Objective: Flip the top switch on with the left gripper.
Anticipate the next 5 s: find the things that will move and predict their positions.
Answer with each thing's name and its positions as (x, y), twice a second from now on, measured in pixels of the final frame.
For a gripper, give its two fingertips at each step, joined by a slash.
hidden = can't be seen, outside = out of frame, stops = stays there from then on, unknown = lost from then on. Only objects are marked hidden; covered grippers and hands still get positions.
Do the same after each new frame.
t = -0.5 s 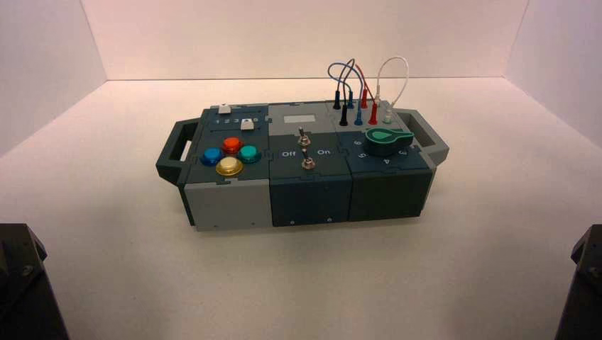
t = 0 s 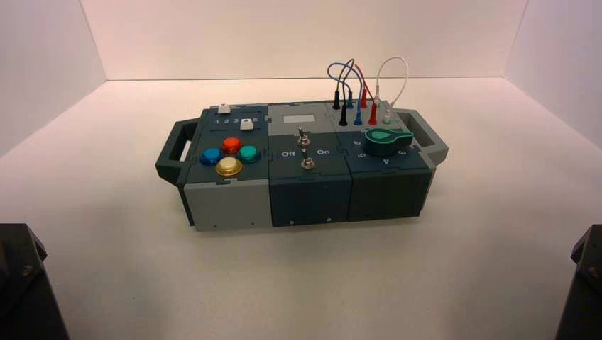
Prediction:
left gripper: outside outside outside (173, 34)/(177, 33) (200, 66)/(204, 64) (223, 77)/(227, 76) (233, 99)/(237, 97) (243, 122)/(246, 121) (256, 126)/(260, 126) (278, 131)/(282, 131) (290, 140)/(294, 140)
right gripper: outside outside outside (440, 48)/(443, 51) (421, 99)/(425, 101) (413, 116)/(417, 118) (411, 131)/(415, 132) (407, 128)/(411, 129) stops

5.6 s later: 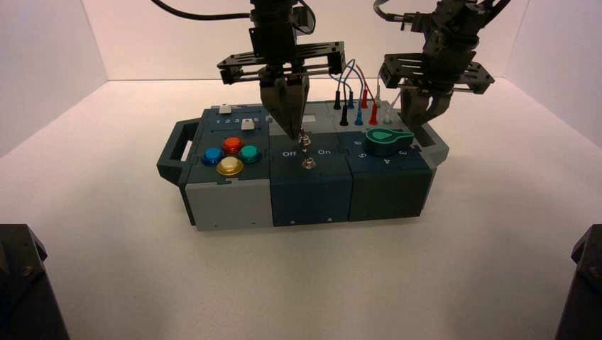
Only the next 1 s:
left gripper: (293, 140)/(297, 139) (301, 137)/(305, 136) (283, 120)/(286, 119)

